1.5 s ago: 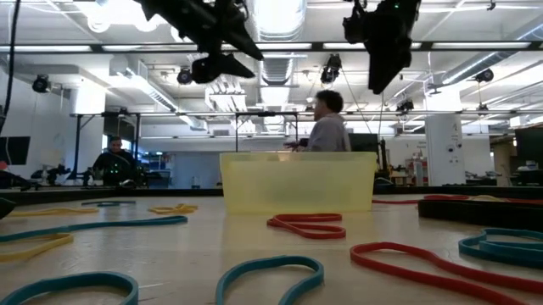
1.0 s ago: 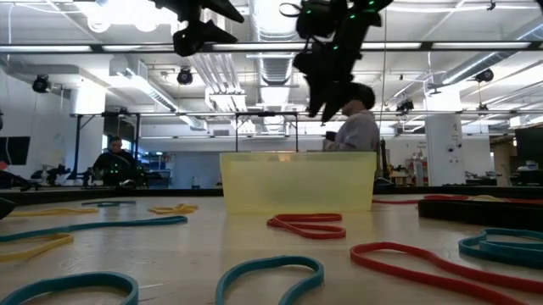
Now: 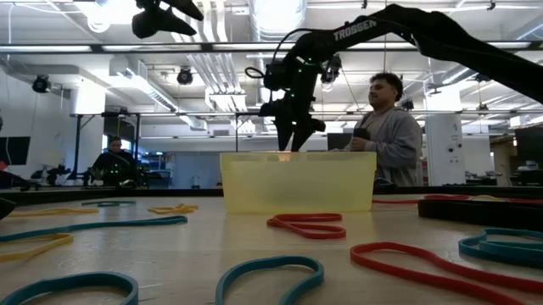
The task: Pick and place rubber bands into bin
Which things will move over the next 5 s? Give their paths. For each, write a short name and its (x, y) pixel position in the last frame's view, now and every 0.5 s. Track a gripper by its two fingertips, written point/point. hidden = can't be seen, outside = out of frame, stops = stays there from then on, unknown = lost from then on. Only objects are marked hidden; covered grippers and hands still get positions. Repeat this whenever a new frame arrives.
robot's left gripper: (197, 33)/(203, 20) (212, 52)/(221, 43) (214, 59)/(223, 51) (212, 62)/(222, 55) stops
robot's right gripper: (282, 152)/(292, 155) (279, 153)/(289, 155) (281, 171)/(292, 174) (279, 170)/(290, 173) (281, 184)/(292, 187) (275, 189)/(285, 192) (274, 191)/(284, 197) (282, 198)/(285, 199) (291, 195)/(291, 195) (292, 171)/(292, 171) (274, 178)/(281, 182)

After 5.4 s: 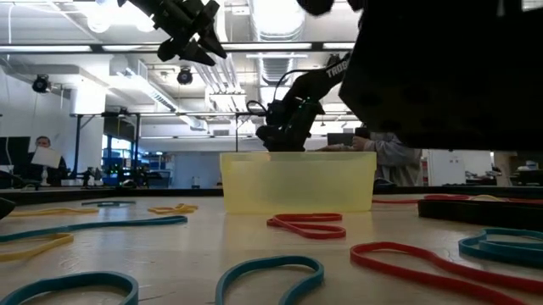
robot's right gripper: (270, 179)/(277, 184) (275, 189)/(284, 194) (289, 195)/(297, 199) (318, 195)/(327, 195) (311, 194)/(322, 194) (307, 189)/(318, 190) (310, 195)/(320, 194) (314, 198)/(320, 198) (307, 194)/(307, 194) (295, 140)/(295, 140) (290, 98)/(290, 98)

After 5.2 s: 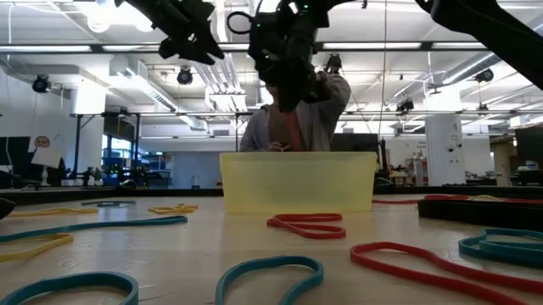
red rubber band: (394, 202) (394, 202) (394, 202) (394, 202) (394, 202) (394, 202) (393, 195) (371, 161) (324, 141) (302, 153) hidden
robot's left gripper: (213, 64)/(221, 58) (211, 64)/(218, 57) (213, 67)/(220, 60) (220, 66)/(228, 59) (221, 65)/(229, 57) (223, 61)/(231, 53) (223, 61)/(231, 53) (224, 60)/(231, 53) (226, 56)/(233, 48) (222, 58)/(229, 51) (222, 59)/(229, 52)
robot's right gripper: (285, 112)/(287, 113) (314, 121)/(327, 126) (393, 156)/(395, 159) (403, 200)/(398, 200) (395, 214)/(391, 213) (389, 218)/(393, 217) (396, 219)/(396, 219) (376, 155)/(376, 155) (321, 115)/(321, 115) (303, 138)/(304, 138) (304, 132)/(312, 141)

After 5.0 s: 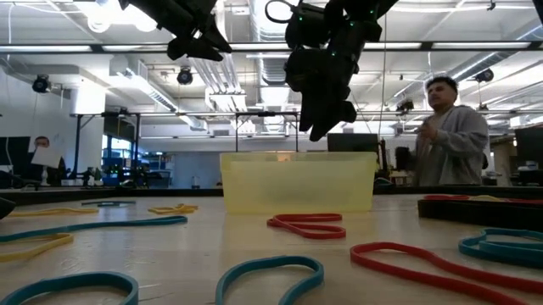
red rubber band: (446, 197) (446, 197) (446, 197) (446, 197) (446, 197) (433, 197) (339, 122) hidden hidden hidden hidden
robot's right gripper: (304, 132)/(312, 141) (324, 131)/(333, 135) (401, 169)/(413, 171) (431, 198)/(440, 196) (446, 202)/(454, 201) (442, 201)/(442, 201) (321, 107)/(321, 107) (277, 92)/(277, 92) (289, 99)/(296, 115) (441, 153)/(440, 161) (513, 185)/(504, 186)

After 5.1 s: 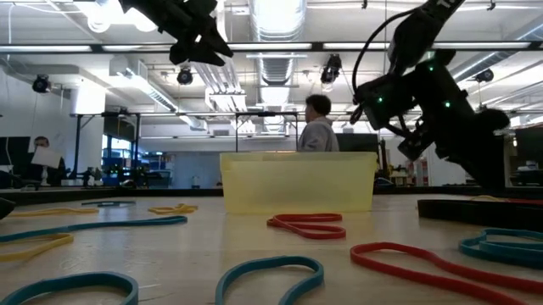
red rubber band: (523, 201) (513, 199) (498, 198) (372, 139) (312, 128) hidden hidden hidden hidden hidden hidden
robot's left gripper: (224, 63)/(230, 55) (227, 61)/(234, 53) (232, 54)/(239, 45) (232, 54)/(239, 45) (231, 55)/(238, 46) (228, 58)/(234, 50) stops
robot's right gripper: (506, 193)/(497, 192) (524, 213)/(516, 209) (513, 211)/(513, 211) (349, 126)/(349, 126) (293, 98)/(293, 98) (287, 93)/(287, 93) (344, 141)/(346, 145) (437, 158)/(424, 165) (470, 188)/(442, 190) (452, 205)/(429, 203) (450, 222)/(441, 220)

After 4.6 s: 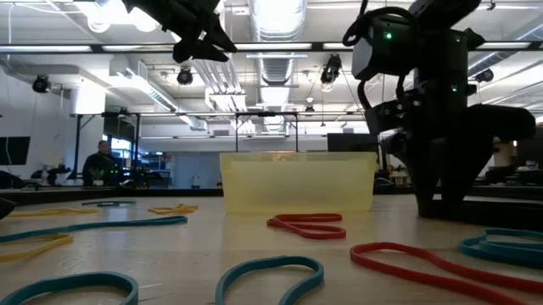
yellow rubber band: hidden hidden (397, 154) (341, 147) hidden hidden hidden hidden hidden hidden hidden
robot's right gripper: (450, 211)/(428, 208) (445, 221)/(442, 220) (376, 124)/(376, 124) (298, 110)/(298, 110) (279, 99)/(280, 100) (375, 140)/(375, 139) (535, 147)/(499, 148) outside/(541, 189) outside outside (426, 171)/(426, 171)

